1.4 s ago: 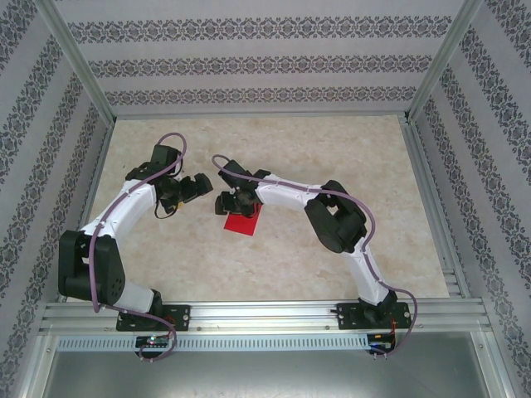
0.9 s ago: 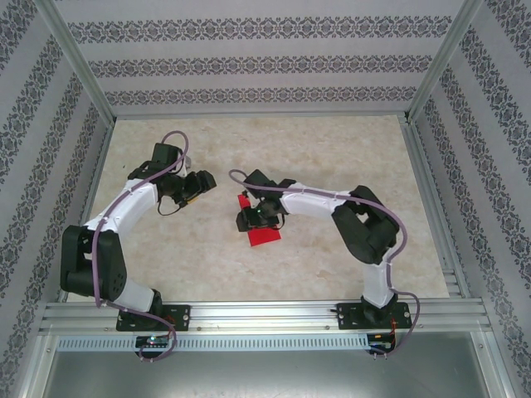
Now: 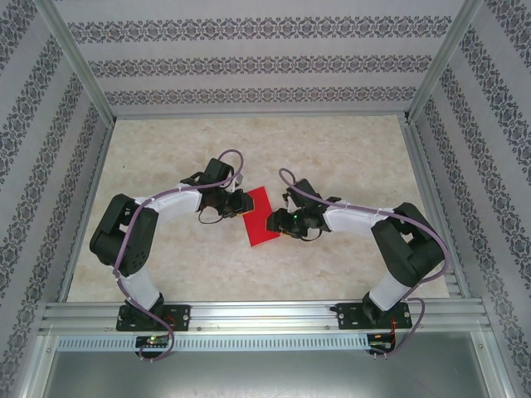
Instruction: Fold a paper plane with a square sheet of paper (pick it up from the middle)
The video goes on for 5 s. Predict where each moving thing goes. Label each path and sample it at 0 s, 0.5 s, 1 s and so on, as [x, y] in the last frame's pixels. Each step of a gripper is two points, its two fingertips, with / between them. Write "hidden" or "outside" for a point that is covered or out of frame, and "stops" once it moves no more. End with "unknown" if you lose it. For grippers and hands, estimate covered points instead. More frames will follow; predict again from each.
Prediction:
robot's right gripper: [268, 229]/[279, 233] [272, 234]/[277, 236] [271, 230]/[272, 230] [259, 225]/[259, 225] [256, 220]/[256, 220] [254, 223]/[254, 223] [253, 221]/[253, 221] stops

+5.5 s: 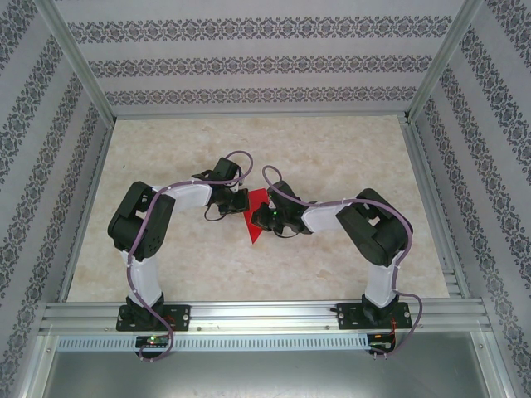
robot's right gripper: [252, 222]/[252, 222] [251, 222]/[252, 222] [251, 222]/[252, 223] [246, 219]/[252, 222] [249, 221]/[252, 223] [252, 222]/[252, 222] [252, 222]/[252, 222] [252, 222]/[252, 222] [254, 221]/[254, 221] [263, 218]/[263, 218] [268, 216]/[268, 216]

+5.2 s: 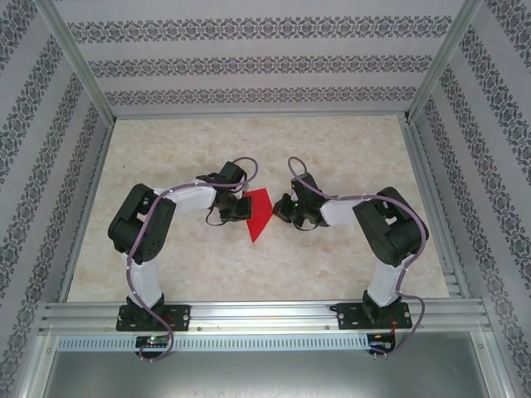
robot's left gripper: [247, 219]/[247, 219] [247, 219]/[247, 219] [247, 219]/[247, 219] [247, 219]/[247, 219] [247, 219]/[247, 219] [247, 219]/[247, 219] [247, 219]/[248, 219] [248, 213]/[249, 213] [246, 223]/[247, 223] [251, 230]/[251, 230] [250, 230]/[250, 230]
robot's right gripper: [273, 213]/[273, 213] [272, 207]/[272, 207] [256, 234]/[256, 234] [253, 238]/[253, 238] [252, 240]/[252, 240] [252, 240]/[252, 240] [260, 220]/[260, 220] stops

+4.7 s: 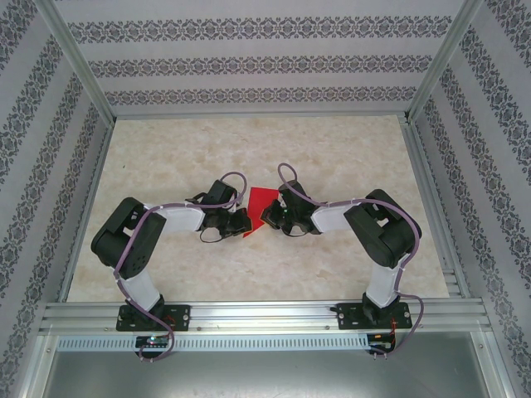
robot's left gripper: [250, 230]/[250, 230] [250, 230]/[250, 230] [249, 230]/[250, 229] [249, 229]/[249, 228] [248, 228]/[249, 228] [244, 227]/[245, 227] [244, 230]/[244, 230] [233, 230]/[234, 229] [222, 229]/[222, 229] [229, 221]/[230, 220] [236, 224]/[236, 224]
robot's right gripper: [261, 220]/[261, 220] [255, 225]/[255, 225] [266, 217]/[266, 217] [273, 205]/[273, 205] [262, 216]/[262, 216] [255, 221]/[255, 221] stops

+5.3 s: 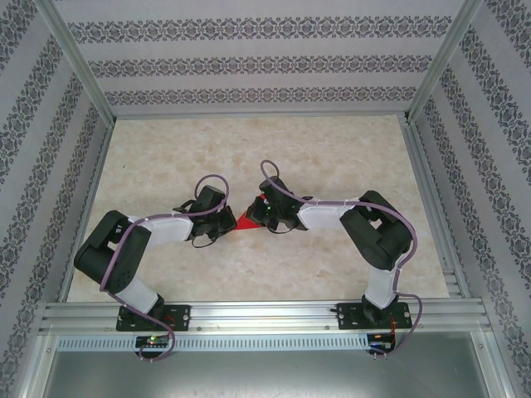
red paper sheet: [261, 213] [261, 213] [261, 213] [261, 213] [261, 213] [264, 211] [273, 206] [280, 202] [278, 201] [280, 209] [280, 211]
robot's left gripper: [234, 226]/[234, 225] [233, 225]/[234, 225] [237, 222]/[239, 221] [250, 212]/[254, 211] [248, 212]/[253, 210] [242, 212]/[249, 210] [232, 209]/[251, 206] [236, 194]/[258, 198] [235, 186]/[256, 194] [251, 207]/[265, 218] [258, 207]/[269, 221]
robot's right gripper: [248, 217]/[248, 217] [257, 223]/[257, 223] [280, 213]/[285, 217] [273, 214]/[282, 224] [262, 216]/[269, 223] [257, 213]/[261, 219] [266, 216]/[266, 217] [279, 209]/[279, 209] [272, 198]/[272, 199] [275, 209]/[275, 209] [274, 209]/[274, 210]

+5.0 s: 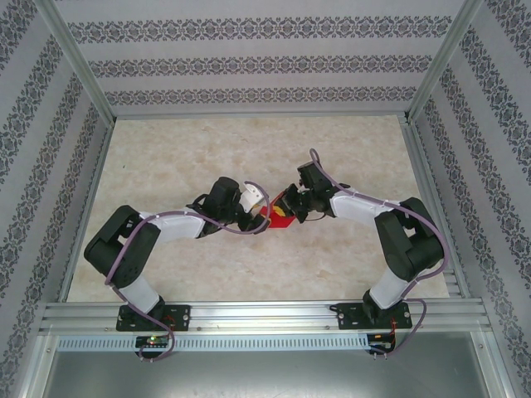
robot's left gripper: [258, 207]/[269, 221] [262, 212]/[268, 221] [263, 214]/[265, 217] [264, 217]/[264, 218] [265, 223]/[265, 223] [267, 221]/[268, 221] [266, 221]/[271, 221] [261, 211]/[267, 211] [267, 222]/[268, 222] stops
robot's right gripper: [274, 209]/[274, 210] [273, 210]/[273, 210] [272, 207]/[275, 213] [280, 196]/[291, 206] [280, 206]/[291, 213] [274, 209]/[285, 216] [274, 211]/[284, 218] [274, 210]/[285, 217] stops

